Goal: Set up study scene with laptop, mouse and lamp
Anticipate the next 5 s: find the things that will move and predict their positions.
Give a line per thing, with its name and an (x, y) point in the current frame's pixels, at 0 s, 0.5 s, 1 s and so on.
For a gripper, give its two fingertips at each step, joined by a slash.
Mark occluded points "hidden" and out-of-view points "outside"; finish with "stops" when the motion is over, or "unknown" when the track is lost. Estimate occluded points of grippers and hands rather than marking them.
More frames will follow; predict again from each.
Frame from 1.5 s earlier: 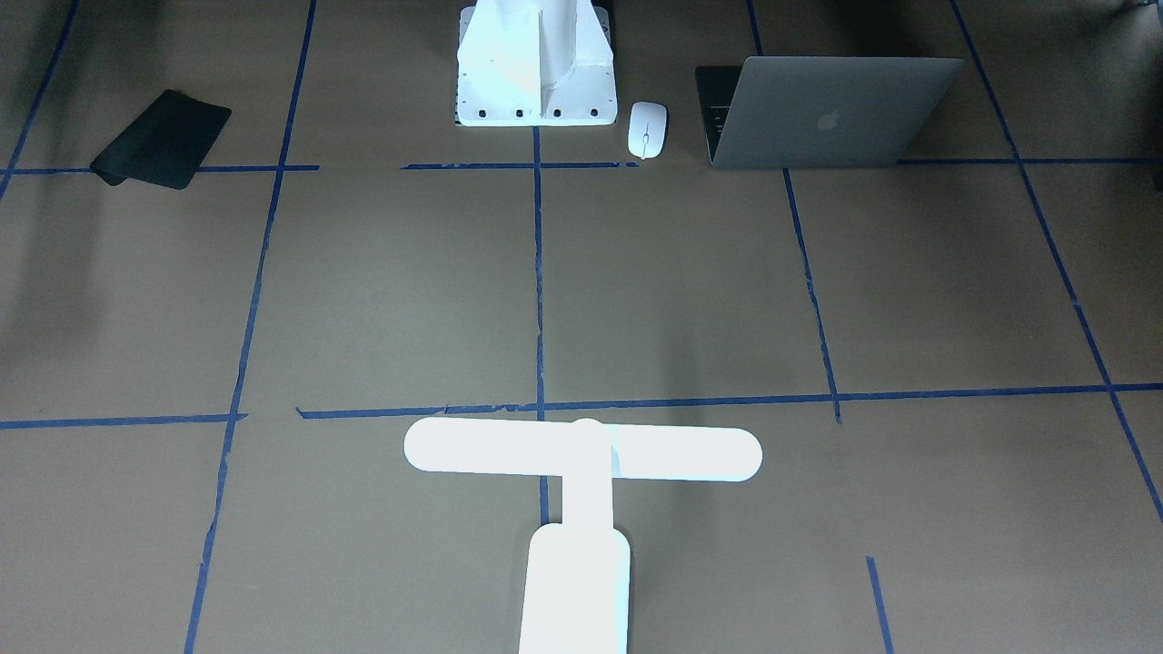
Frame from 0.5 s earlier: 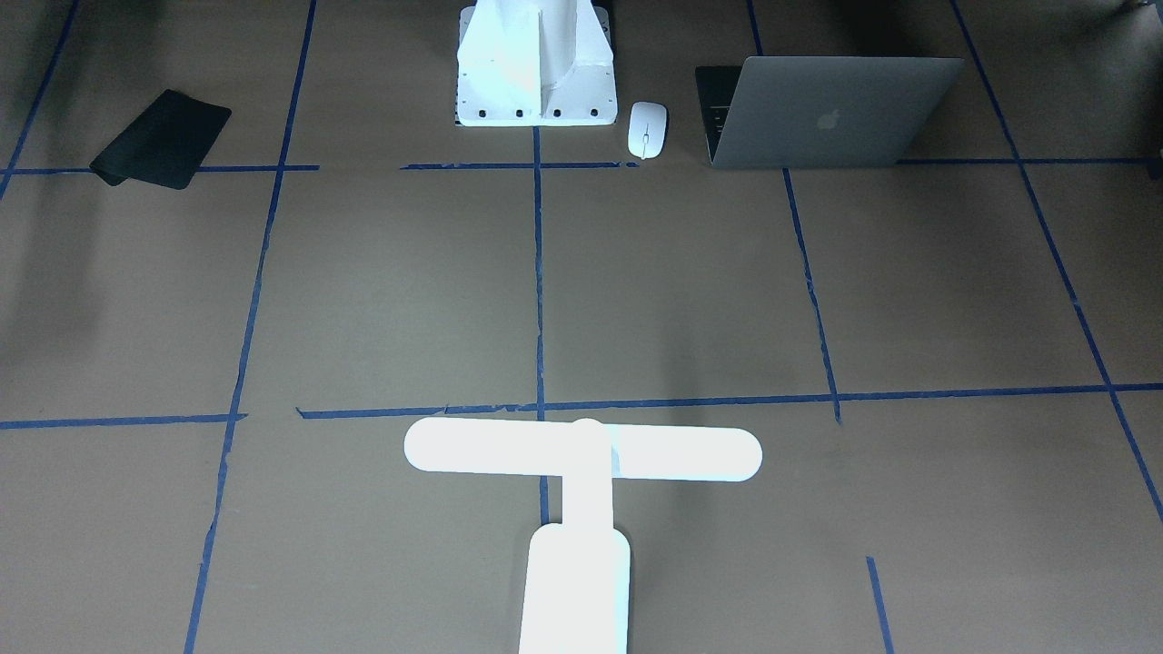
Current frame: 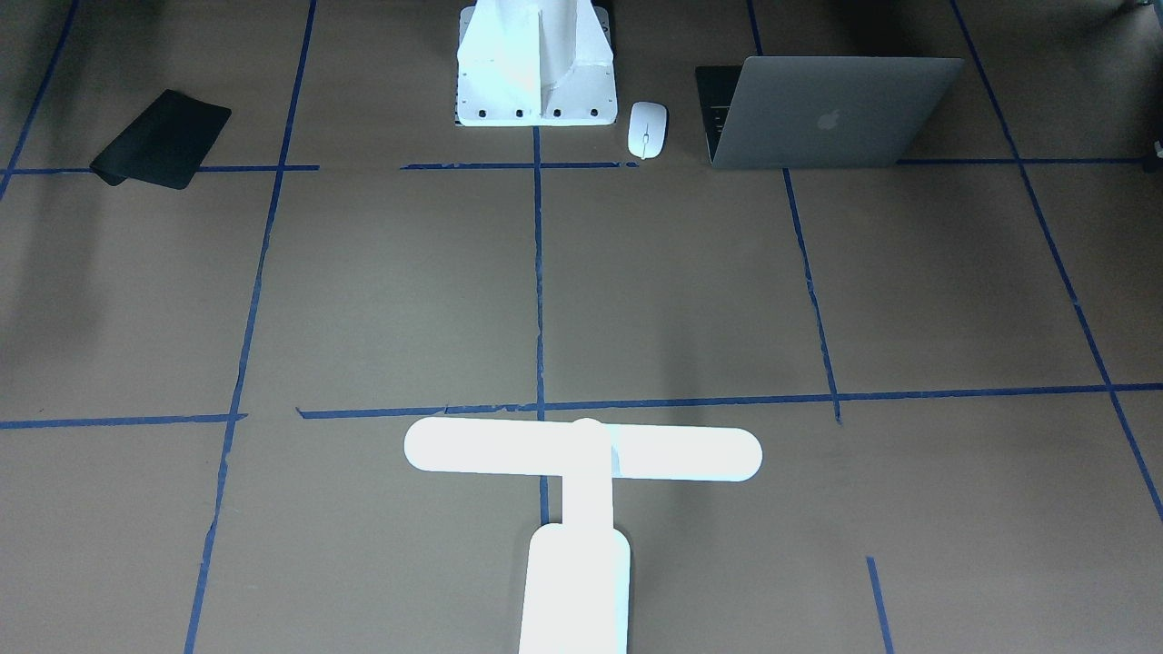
robot's left gripper: outside/(1149, 168) (1160, 176)/(1097, 159) (1064, 146)/(1002, 135) (987, 110)/(935, 127) (908, 61)/(863, 93) (884, 21)/(851, 65) (871, 21)/(853, 70) (860, 35)/(850, 84) (850, 42)/(840, 91) (845, 65)/(840, 107) (842, 90)/(841, 101)

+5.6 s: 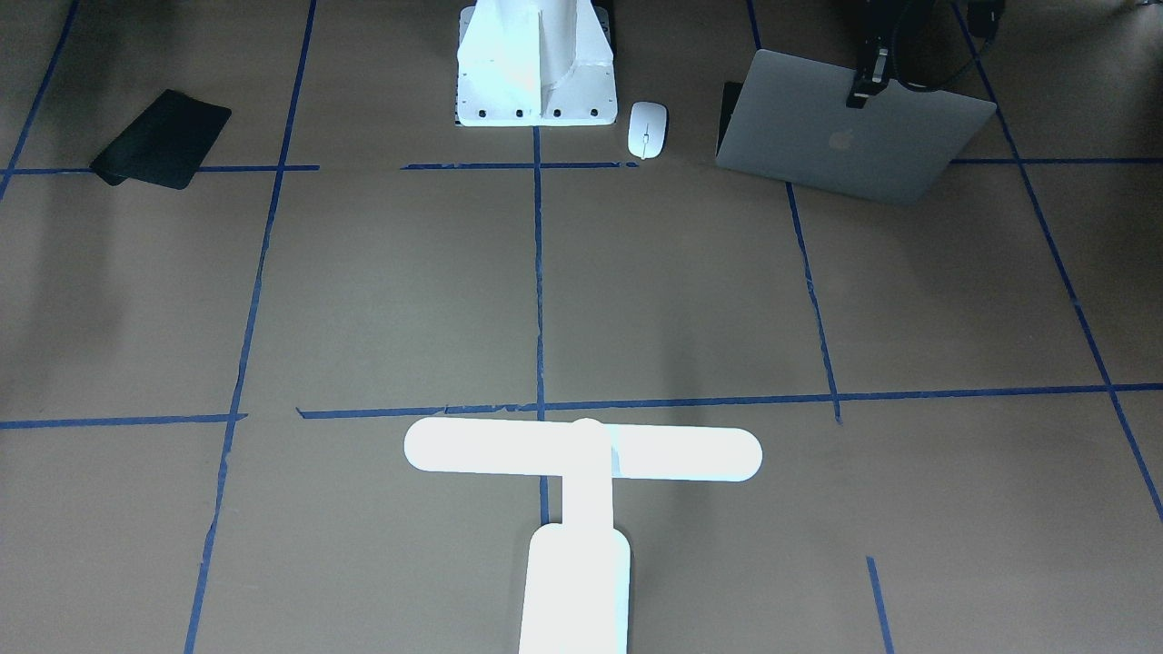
silver laptop: (849, 125) (835, 194) (822, 263) (744, 296) (664, 327) (584, 359) stops
robot's left gripper: (855, 107)/(854, 110) (854, 197)/(854, 200) (782, 266)/(782, 269) (666, 309)/(666, 313) (571, 336)/(571, 340) (570, 364)/(570, 368) (576, 385)/(576, 389) (580, 387)/(580, 405) (580, 353)/(579, 415) (601, 288)/(597, 351) (620, 233)/(614, 292)
robot's right gripper: outside outside outside outside outside outside outside outside outside outside (43, 203)/outside

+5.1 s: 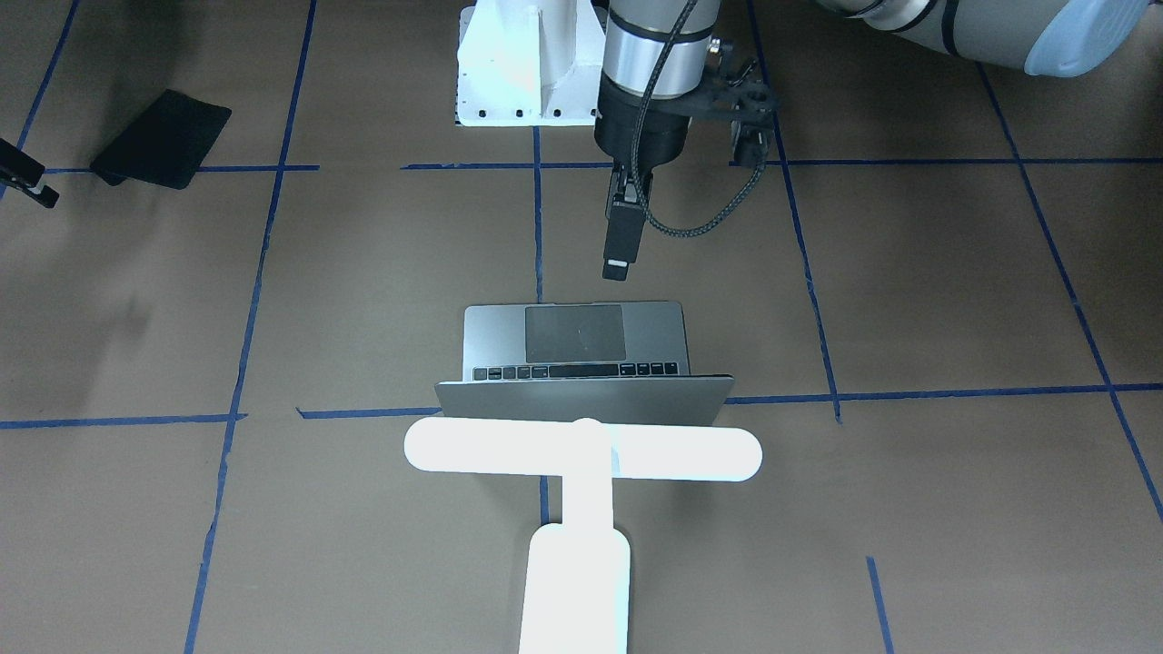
black mouse pad: (162, 140) (162, 140) (162, 140) (162, 140) (162, 140) (164, 139) (175, 137) (186, 135) (212, 154) (251, 190) (282, 241)
robot's left gripper: (621, 222)/(614, 279) (631, 164)/(608, 210) (641, 145)/(610, 186) (638, 145)/(607, 185) (636, 142)/(604, 182) (636, 142)/(604, 182) (638, 143)/(605, 182) (667, 127)/(622, 159) (681, 95)/(622, 112) (691, 93)/(629, 100) (697, 92)/(635, 91)
robot's right gripper: (54, 199)/outside (87, 191)/(33, 181) (118, 177)/(69, 162) (100, 167)/(55, 155) (110, 165)/(70, 154) (130, 161)/(100, 152) (125, 157)/(121, 156) (141, 150)/(140, 150) (173, 156)/(172, 156) (217, 200)/(216, 200) (253, 272)/(253, 272)

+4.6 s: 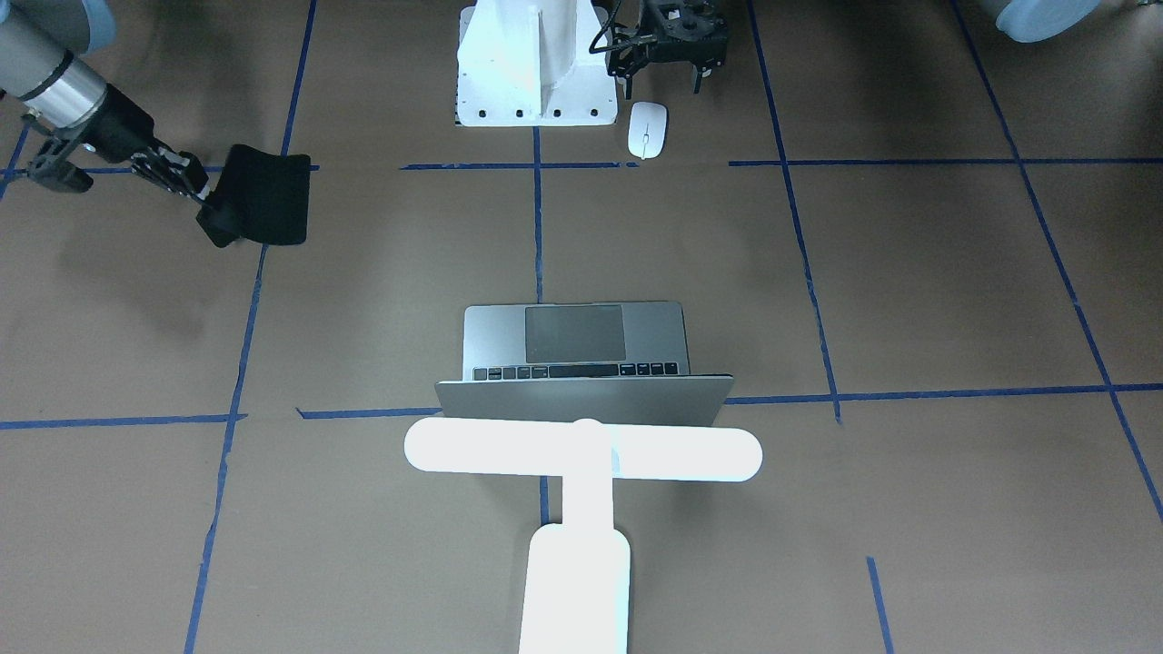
black mouse pad: (258, 196) (287, 250) (315, 302) (341, 350) (348, 371) stops
robot's left gripper: (692, 94)/(630, 99) (697, 91)/(635, 90) (697, 92)/(635, 90) (698, 92)/(636, 89) (698, 104)/(638, 97) (695, 127)/(639, 115) (684, 144)/(632, 128) (681, 147)/(629, 134) stops
robot's right gripper: (223, 212)/(222, 212) (258, 283)/(258, 283) (288, 343)/(288, 343) (306, 385)/(305, 384) (319, 393)/(290, 385) (264, 387)/(213, 371) (243, 378)/(193, 363) stops

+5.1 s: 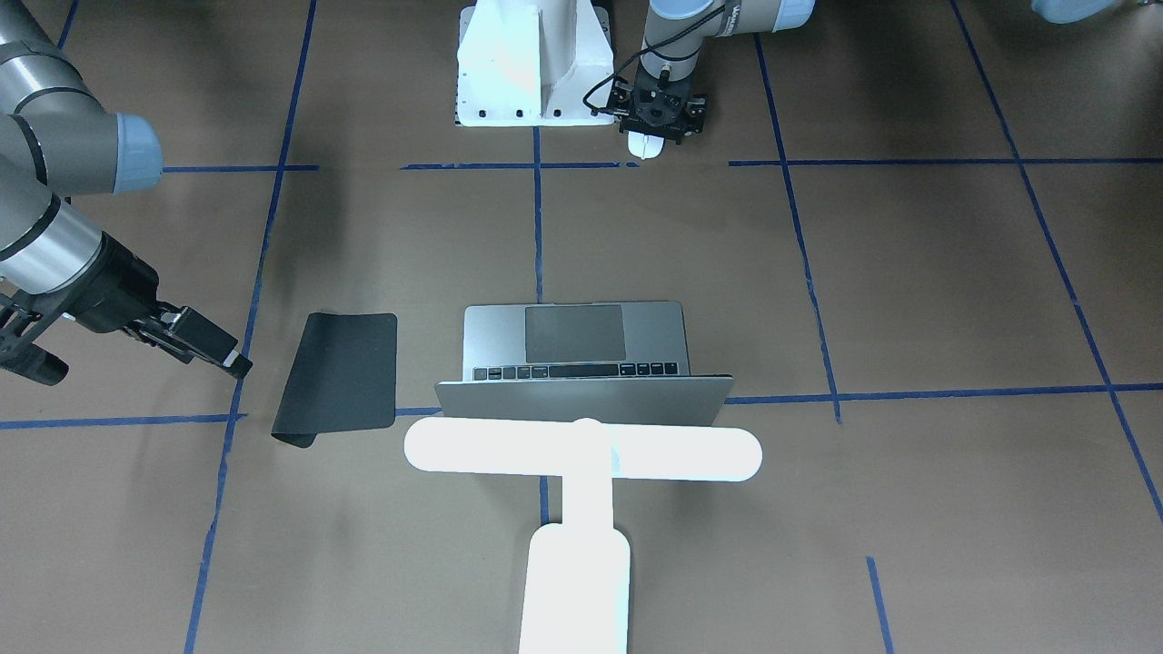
white computer mouse: (647, 129) (647, 129) (636, 131) (626, 134) (615, 136) (552, 180) (485, 228) (418, 275) (386, 296) (359, 313) (336, 328)
robot's left gripper: (675, 141)/(624, 130) (671, 140)/(626, 130) (666, 139)/(629, 131) (659, 130)/(624, 122) (631, 147)/(594, 138) (571, 185)/(532, 176) (485, 241)/(444, 233) (427, 299)/(384, 292) (398, 337)/(355, 330) (369, 341)/(324, 334) (360, 340)/(316, 333)
robot's right gripper: (244, 369)/(195, 355) (243, 365)/(193, 351) (241, 361)/(191, 348) (234, 354)/(185, 341) (213, 349)/(165, 335) (174, 333)/(127, 320) (130, 319)/(81, 308) (115, 314)/(65, 304) stops

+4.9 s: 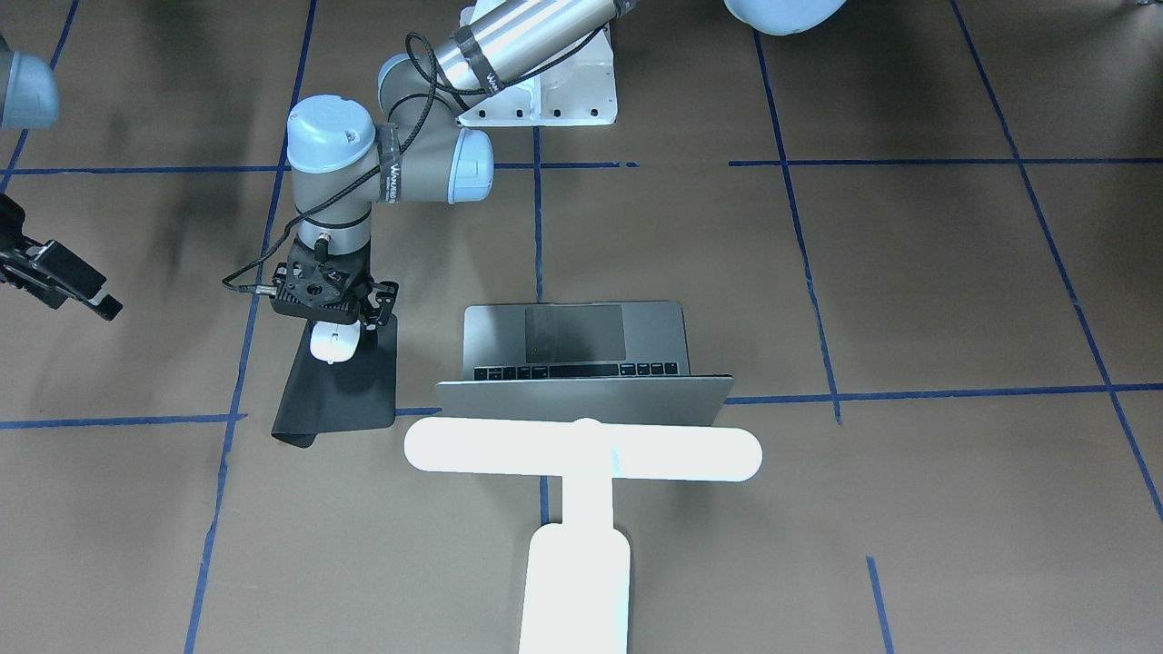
white computer mouse: (336, 327) (333, 335) (338, 346) (343, 356) stops
robot's left gripper: (361, 339)/(317, 332) (356, 347)/(310, 340) (358, 354)/(313, 347) (365, 354)/(308, 345) (346, 338)/(274, 326) (326, 291)/(249, 278) (368, 254)/(289, 240) (470, 249)/(393, 233) (608, 273)/(537, 253) (770, 295)/(701, 270) (928, 306)/(856, 286)
robot's right gripper: (115, 311)/(64, 301) (116, 313)/(66, 302) (116, 313)/(65, 302) (117, 312)/(66, 302) (115, 310)/(65, 300) (101, 306)/(51, 296) (50, 291)/(4, 282) outside outside outside outside

